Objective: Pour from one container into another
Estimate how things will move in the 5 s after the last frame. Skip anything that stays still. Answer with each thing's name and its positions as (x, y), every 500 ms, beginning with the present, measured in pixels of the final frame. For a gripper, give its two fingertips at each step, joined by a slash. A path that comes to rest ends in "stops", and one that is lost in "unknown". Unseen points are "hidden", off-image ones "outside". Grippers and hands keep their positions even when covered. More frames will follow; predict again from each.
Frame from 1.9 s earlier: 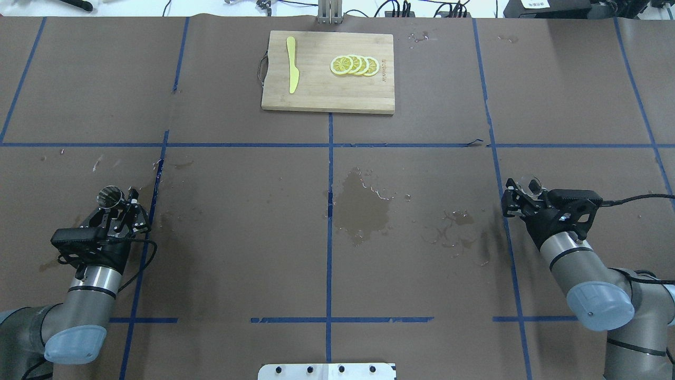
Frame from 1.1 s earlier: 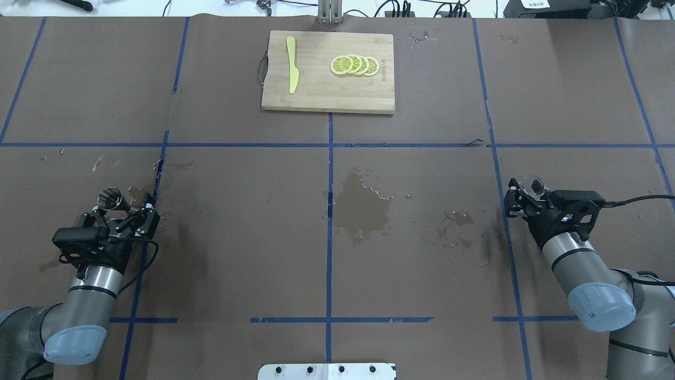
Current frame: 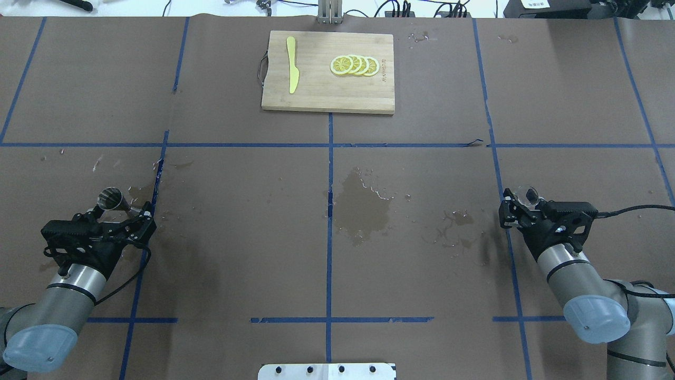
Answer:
robot's left gripper: (108, 200)/(149, 203) (99, 206)/(141, 211) (95, 212)/(137, 218) (93, 214)/(135, 223) (94, 219)/(135, 228) (90, 221)/(130, 232) (89, 224)/(129, 236) (82, 222)/(123, 237) (76, 214)/(117, 229) (60, 206)/(102, 225) (38, 196)/(80, 220)
robot's right gripper: (507, 190)/(527, 190) (506, 194)/(527, 194) (507, 194)/(528, 193) (503, 195)/(533, 195) (500, 197)/(538, 197) (506, 197)/(544, 197) (509, 203)/(548, 202) (509, 223)/(548, 220) (510, 248)/(550, 241) (515, 256)/(556, 248) (519, 265)/(560, 257)

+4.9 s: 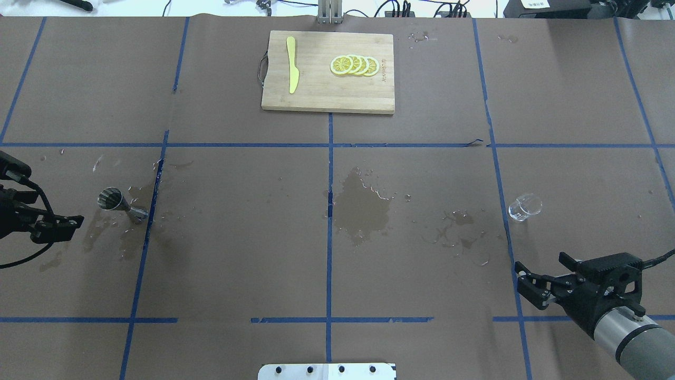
robot's left gripper: (40, 198)/(82, 221) (44, 184)/(87, 208) (27, 150)/(73, 176) outside/(47, 148) outside/(10, 124) outside outside outside outside outside outside
robot's right gripper: (517, 263)/(558, 255) (528, 258)/(571, 252) (554, 241)/(600, 236) (586, 225)/(632, 217) (638, 211)/outside outside outside outside outside outside outside

